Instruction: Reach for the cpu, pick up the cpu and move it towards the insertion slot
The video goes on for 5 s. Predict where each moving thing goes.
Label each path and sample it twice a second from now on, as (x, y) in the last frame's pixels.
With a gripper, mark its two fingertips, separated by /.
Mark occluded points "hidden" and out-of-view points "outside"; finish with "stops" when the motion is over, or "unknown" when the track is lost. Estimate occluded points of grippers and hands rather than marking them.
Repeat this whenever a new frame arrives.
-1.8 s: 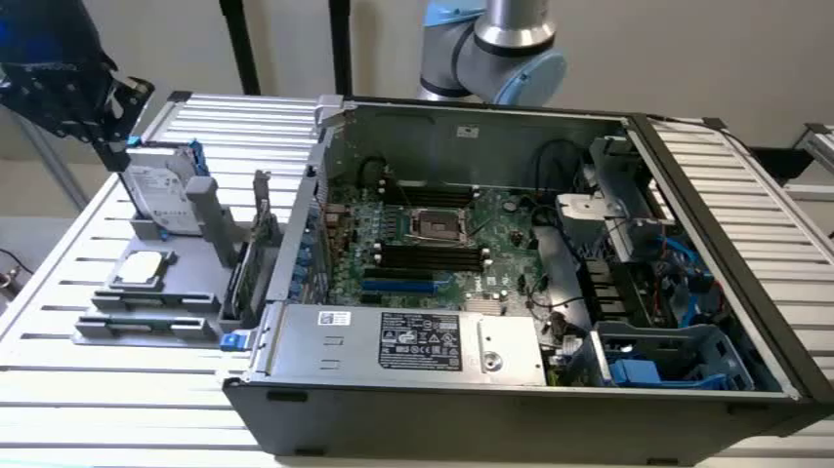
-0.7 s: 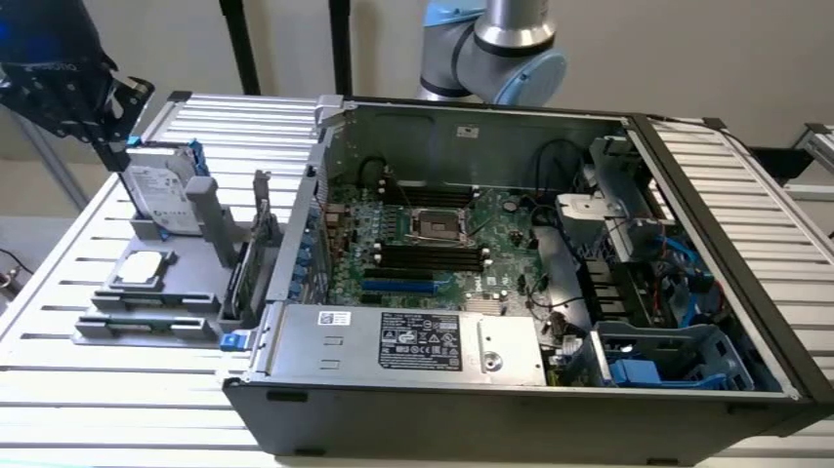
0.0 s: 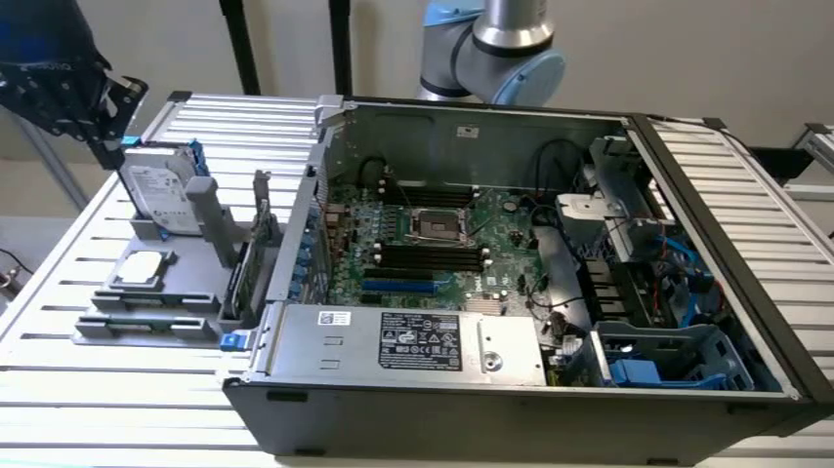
robot gripper: (110, 168)/(119, 166) (95, 167)/(104, 166) (85, 166)/(94, 165) (84, 166)/(93, 165) (82, 166)/(91, 165) (77, 166)/(93, 165) (69, 164)/(101, 165) (60, 162)/(108, 165) (51, 161)/(114, 163) (49, 163)/(117, 166) (53, 169)/(120, 172)

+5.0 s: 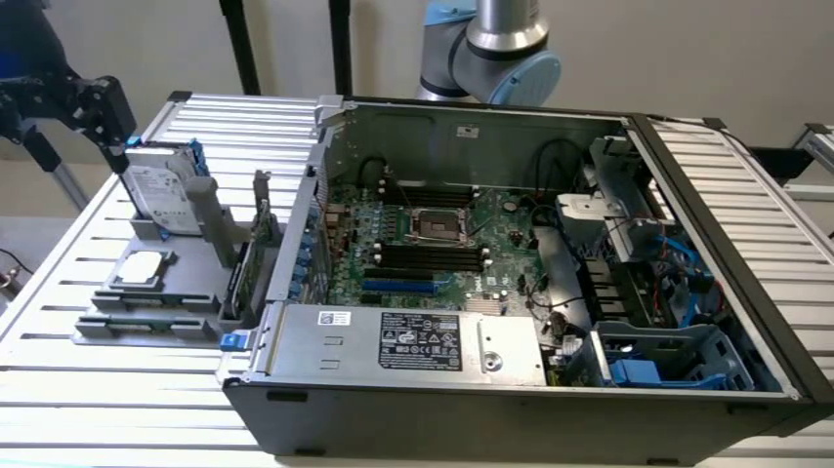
robot gripper: (53, 169)/(120, 172) (58, 176)/(123, 179) (62, 182)/(126, 185) (67, 189)/(130, 192) (71, 195)/(132, 199) (75, 201)/(135, 205) (79, 207)/(139, 211) (82, 213)/(141, 217) (85, 219)/(143, 222) (88, 226)/(145, 230) (90, 233)/(146, 238)

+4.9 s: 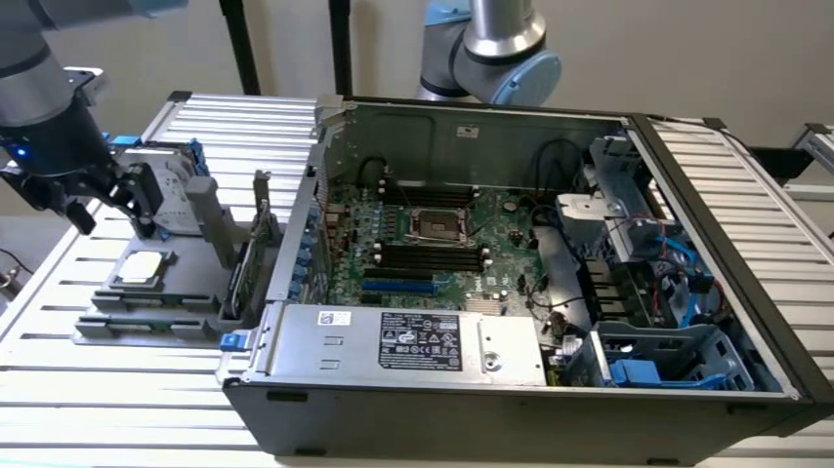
robot gripper: (90, 231)/(146, 237) (93, 238)/(149, 243) (95, 244)/(151, 249) (98, 251)/(154, 255) (100, 257)/(156, 261) (105, 262)/(160, 266) (107, 264)/(161, 268) stops

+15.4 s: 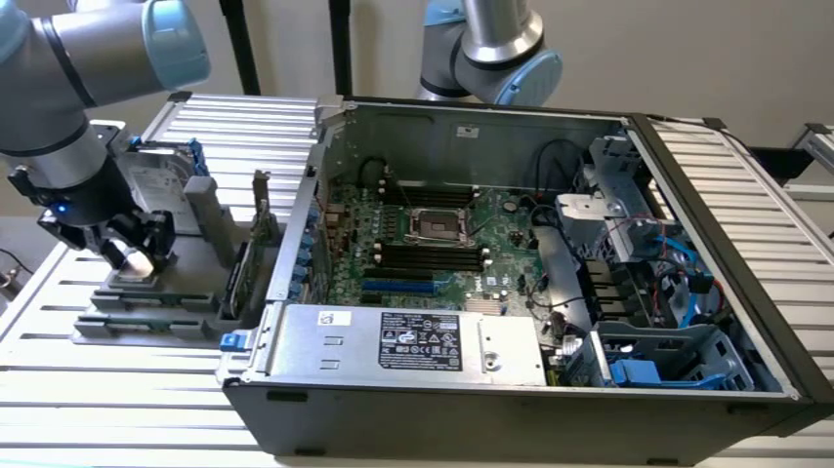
silver square CPU: (139, 265) (139, 265) (139, 265) (138, 265) (137, 265) (134, 259) (128, 249) (123, 239) (117, 228) (113, 217) (111, 209)
robot gripper: (121, 268)/(158, 270) (121, 269)/(158, 271) (121, 269)/(157, 272) (121, 268)/(156, 271) (121, 268)/(155, 271) (118, 262)/(153, 265) (113, 253)/(149, 256) (108, 244)/(145, 246) (103, 235)/(142, 237) (98, 223)/(138, 225) (95, 216)/(136, 217)

